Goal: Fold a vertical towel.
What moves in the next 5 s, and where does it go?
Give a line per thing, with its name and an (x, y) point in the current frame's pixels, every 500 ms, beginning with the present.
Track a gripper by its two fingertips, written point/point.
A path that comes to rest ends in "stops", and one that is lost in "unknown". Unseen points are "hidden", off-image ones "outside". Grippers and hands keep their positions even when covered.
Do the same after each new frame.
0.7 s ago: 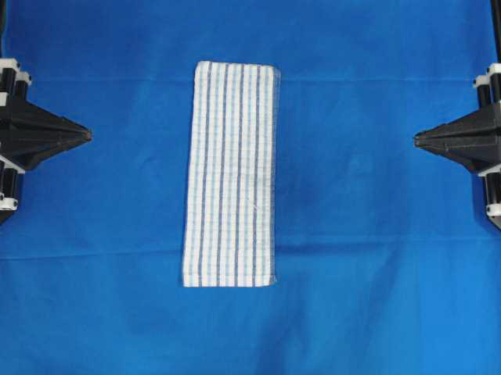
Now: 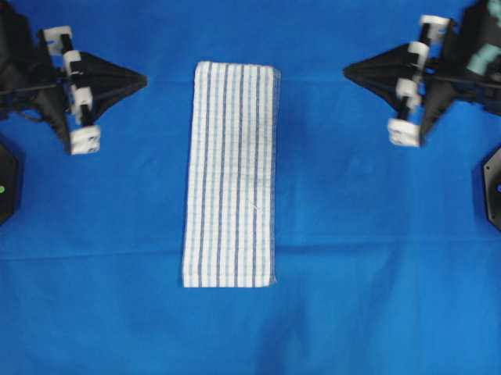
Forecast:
blue-striped white towel: (233, 175) (233, 175) (233, 175) (233, 174) (232, 162) (233, 140) (235, 133) (235, 152) (234, 179) (234, 184) (234, 184)
robot's left gripper: (145, 77)/(147, 84) (179, 51)/(198, 88) (197, 55)/(216, 87) (207, 63)/(211, 70) (208, 58)/(212, 63) (208, 21)/(212, 27) (207, 20)/(211, 27) (204, 80)/(206, 88) (207, 164)/(207, 173) (205, 197)/(205, 205) (206, 205)/(205, 213)
robot's right gripper: (342, 81)/(347, 65) (287, 84)/(303, 45) (273, 89)/(287, 55) (274, 79)/(280, 64) (274, 75)/(280, 61) (281, 38)/(289, 24) (277, 24)/(285, 9) (281, 84)/(286, 66) (278, 169)/(279, 150) (278, 208)/(279, 190) (275, 212)/(276, 195)

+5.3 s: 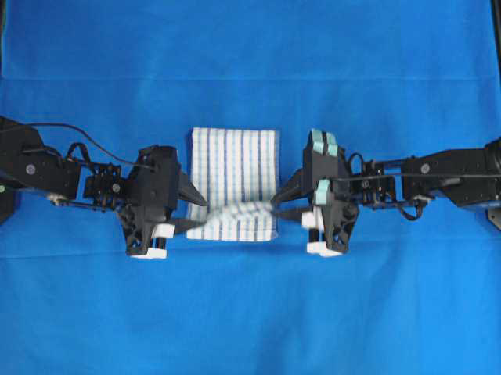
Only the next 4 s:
robot's left gripper: (206, 200)/(203, 226) (198, 211)/(192, 241) (168, 179)/(161, 216) (95, 142)/(89, 181) (63, 146)/(57, 182) stops
robot's right gripper: (274, 226)/(275, 193) (279, 248)/(276, 201) (310, 211)/(307, 157) (402, 167)/(400, 109) (440, 176)/(437, 123) stops

